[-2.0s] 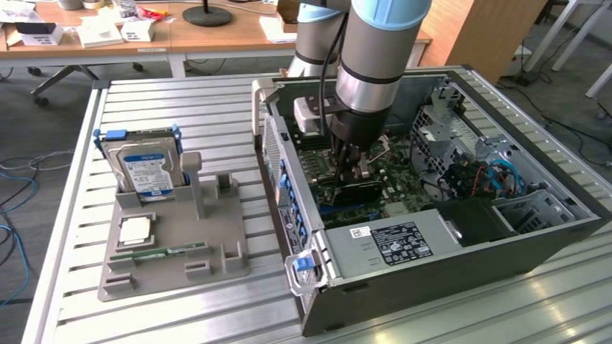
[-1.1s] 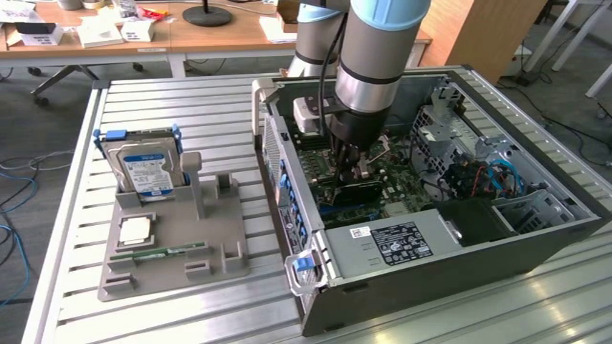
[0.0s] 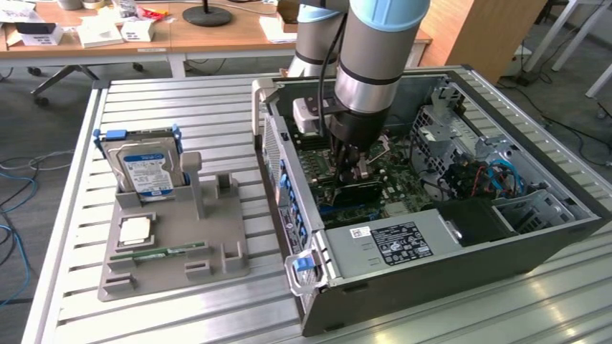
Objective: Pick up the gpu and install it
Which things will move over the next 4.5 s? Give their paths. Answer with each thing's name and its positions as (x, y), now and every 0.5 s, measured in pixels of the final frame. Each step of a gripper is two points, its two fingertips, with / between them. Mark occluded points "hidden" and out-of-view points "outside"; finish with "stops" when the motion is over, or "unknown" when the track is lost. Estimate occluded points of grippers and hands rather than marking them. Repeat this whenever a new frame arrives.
gripper: (340, 185)/(340, 185) (340, 185)/(340, 185) (340, 185)/(340, 185) (340, 185)/(340, 185) (340, 182)/(340, 183) (341, 179)/(341, 179) (342, 175)/(343, 175) (344, 171)/(344, 171) (345, 167)/(345, 167) (346, 165)/(346, 166)

